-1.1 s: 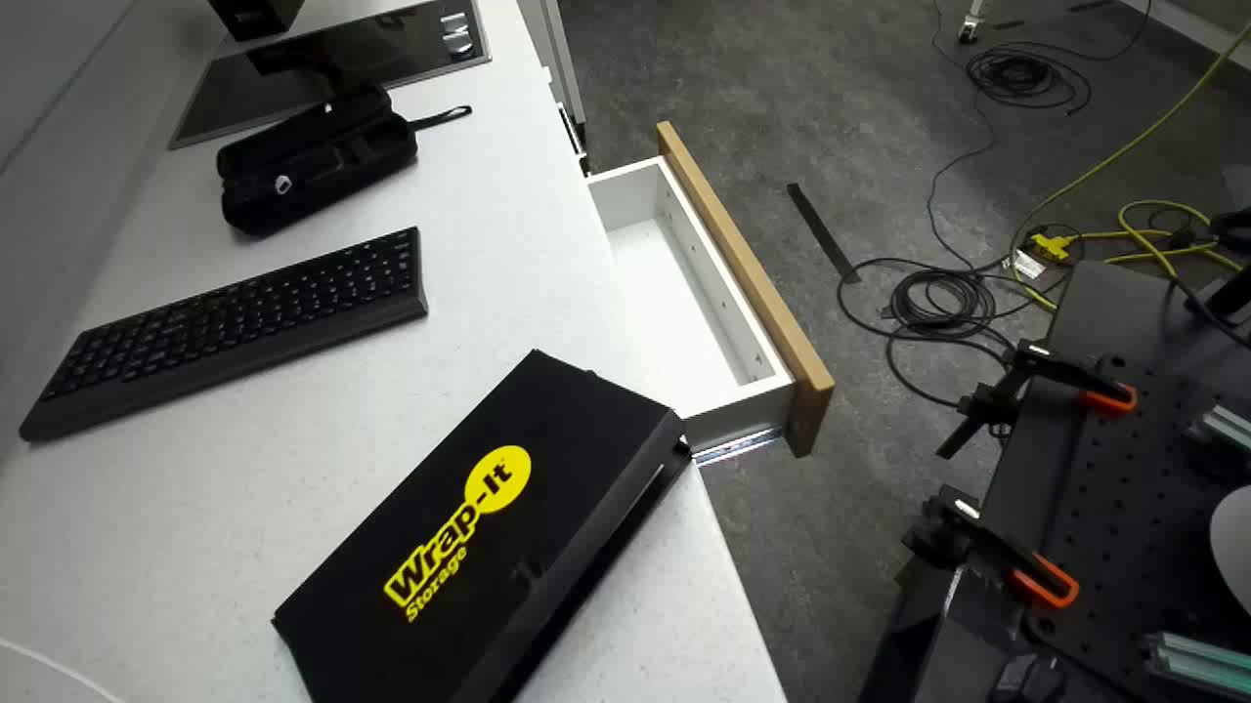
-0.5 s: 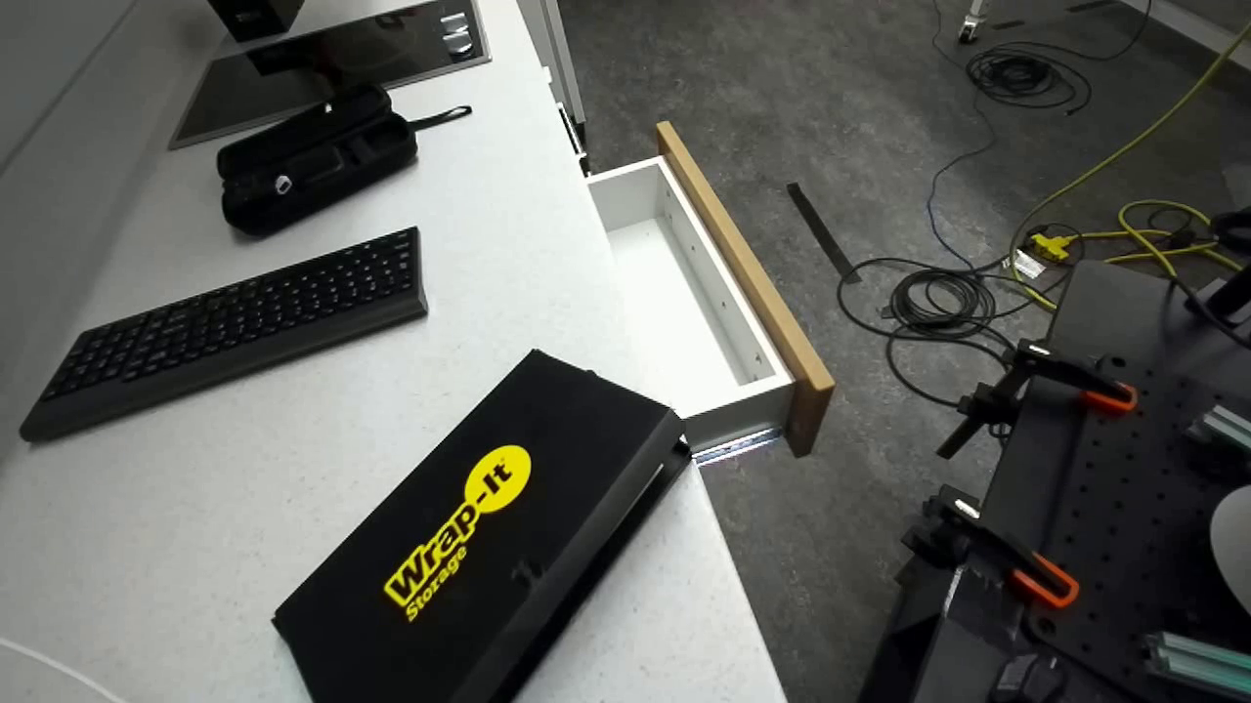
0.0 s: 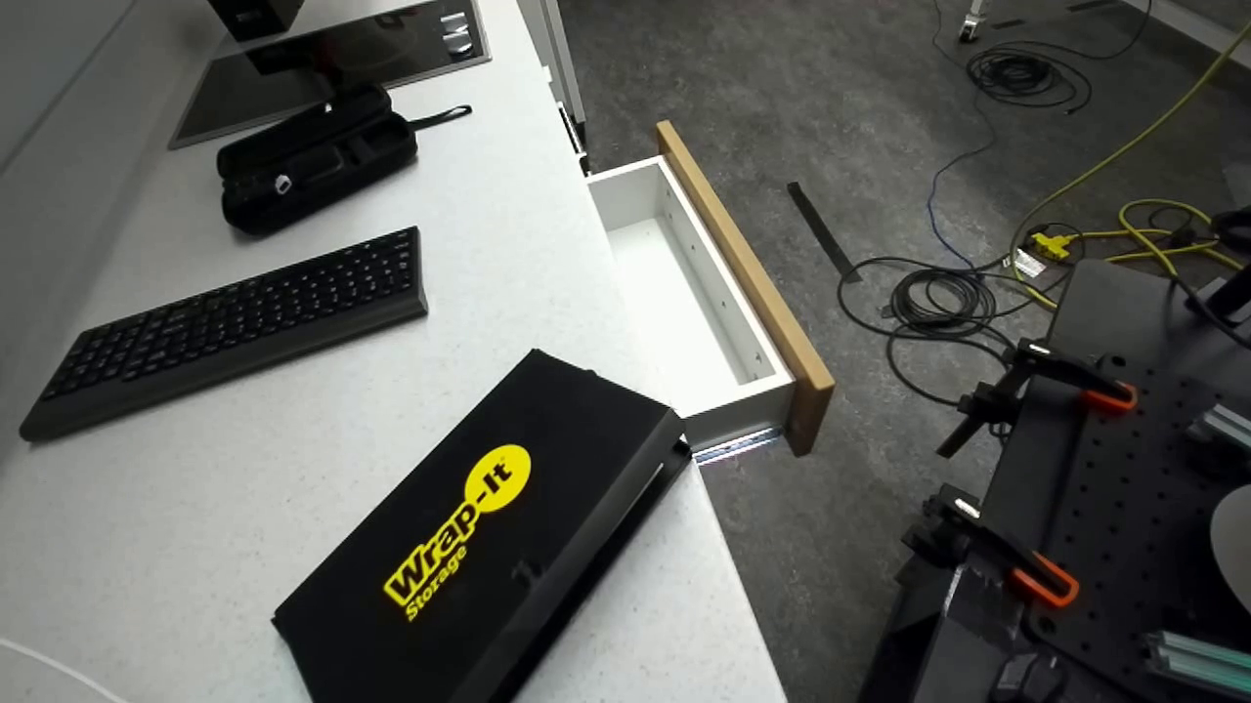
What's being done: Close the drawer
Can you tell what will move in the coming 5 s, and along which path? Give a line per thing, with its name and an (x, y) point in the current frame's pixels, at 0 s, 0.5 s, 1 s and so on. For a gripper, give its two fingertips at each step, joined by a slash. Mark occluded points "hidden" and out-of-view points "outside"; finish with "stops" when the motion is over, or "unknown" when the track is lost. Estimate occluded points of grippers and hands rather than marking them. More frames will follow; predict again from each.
white drawer with wooden front: (684, 303) (684, 303) (684, 303) (684, 303) (684, 303) (681, 303) (676, 304) (652, 310) (614, 320) (582, 329) (570, 332)
black robot gripper: outside outside (874, 82)/(926, 53) (833, 120)/(889, 93) (787, 164)/(846, 140) (754, 197)/(814, 177) (726, 225)/(787, 209) (700, 243)/(759, 227) (675, 255)/(732, 234) (652, 264)/(707, 241) (641, 267)/(695, 244)

